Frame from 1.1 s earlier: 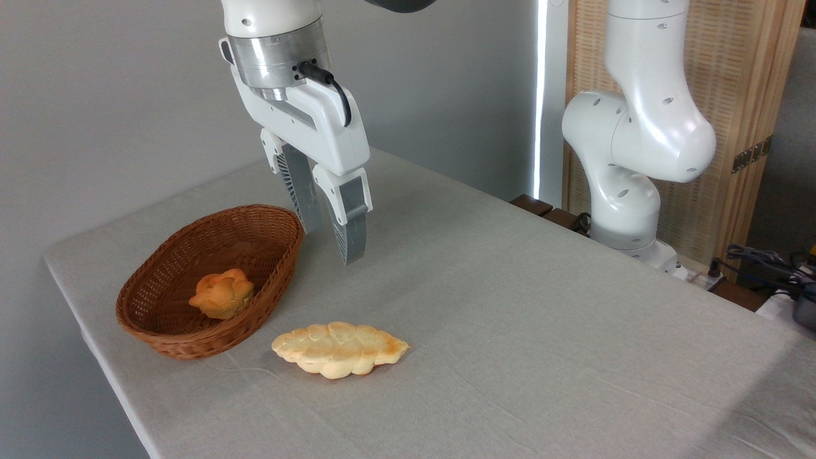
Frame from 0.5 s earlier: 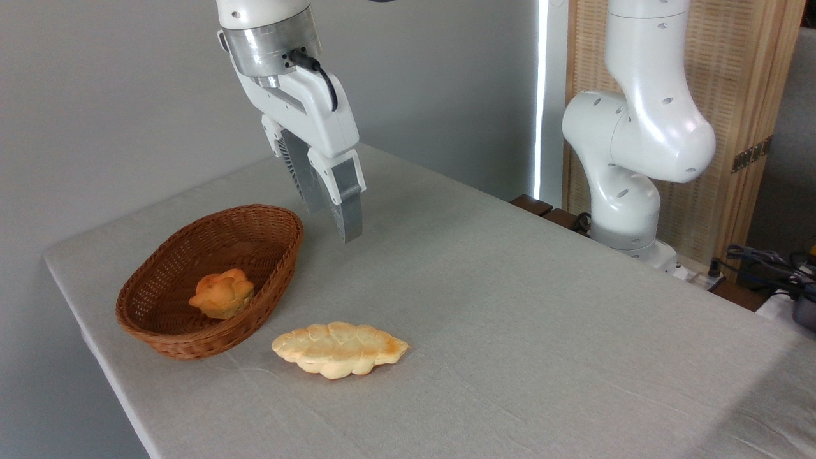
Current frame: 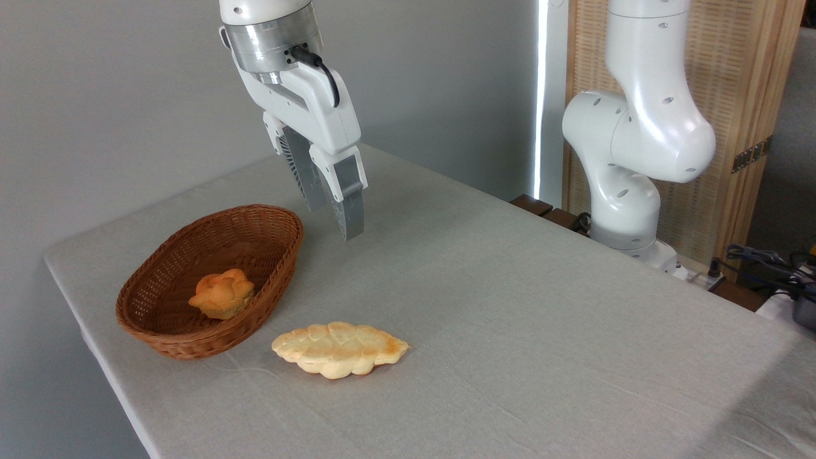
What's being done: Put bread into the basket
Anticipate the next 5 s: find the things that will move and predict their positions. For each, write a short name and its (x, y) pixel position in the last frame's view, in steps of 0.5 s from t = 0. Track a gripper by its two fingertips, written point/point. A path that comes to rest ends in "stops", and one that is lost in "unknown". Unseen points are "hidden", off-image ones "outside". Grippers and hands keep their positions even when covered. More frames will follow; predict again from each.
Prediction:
white gripper with gray fingers: (354, 236)/(319, 209) (353, 243)/(315, 216) (352, 246)/(314, 219) (352, 246)/(314, 219) (352, 246)/(314, 219) (352, 246)/(314, 219) (352, 246)/(314, 219) (352, 246)/(314, 219) (351, 246)/(313, 219) (345, 249)/(309, 221) (331, 264)/(305, 230)

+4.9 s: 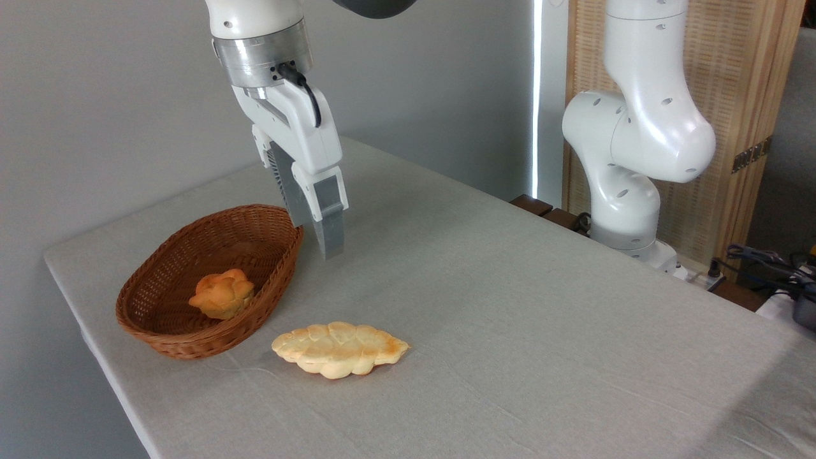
long pale braided bread: (339, 348) (339, 348) (339, 348) (339, 346) (339, 339) (340, 340) (341, 339) (334, 324) (281, 274) (231, 233) (209, 254)
white gripper with gray fingers: (334, 256)/(303, 224) (320, 295)/(310, 254) (335, 347)/(337, 300) (338, 371)/(341, 320) (338, 377)/(340, 326) (341, 367)/(341, 334) (342, 360)/(342, 336) (335, 340)/(335, 319) (291, 287)/(287, 268) (250, 244)/(231, 231) (235, 261)/(208, 245)

